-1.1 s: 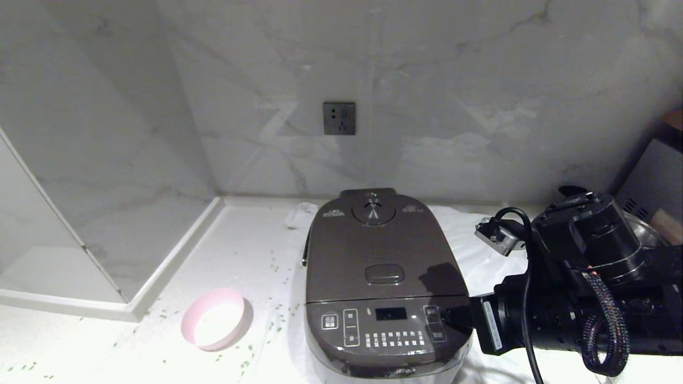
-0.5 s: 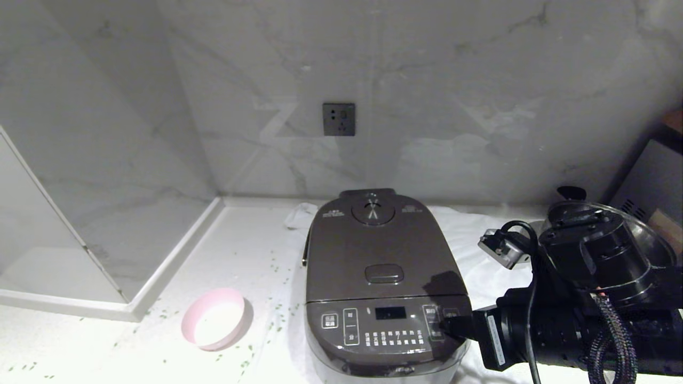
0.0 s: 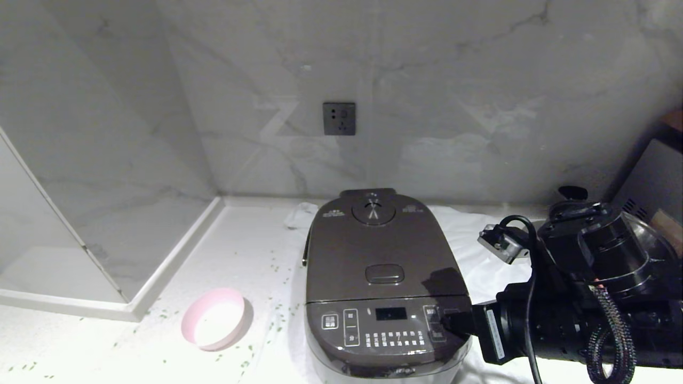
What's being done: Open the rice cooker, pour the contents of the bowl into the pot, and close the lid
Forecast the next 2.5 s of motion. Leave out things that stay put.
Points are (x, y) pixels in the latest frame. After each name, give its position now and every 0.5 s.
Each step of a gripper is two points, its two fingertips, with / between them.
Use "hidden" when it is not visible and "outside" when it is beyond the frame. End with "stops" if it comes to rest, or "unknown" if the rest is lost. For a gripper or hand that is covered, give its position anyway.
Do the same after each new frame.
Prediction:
robot's right gripper: (447, 322)/(448, 322) (479, 289)/(480, 289) (620, 253)/(621, 253) outside outside outside

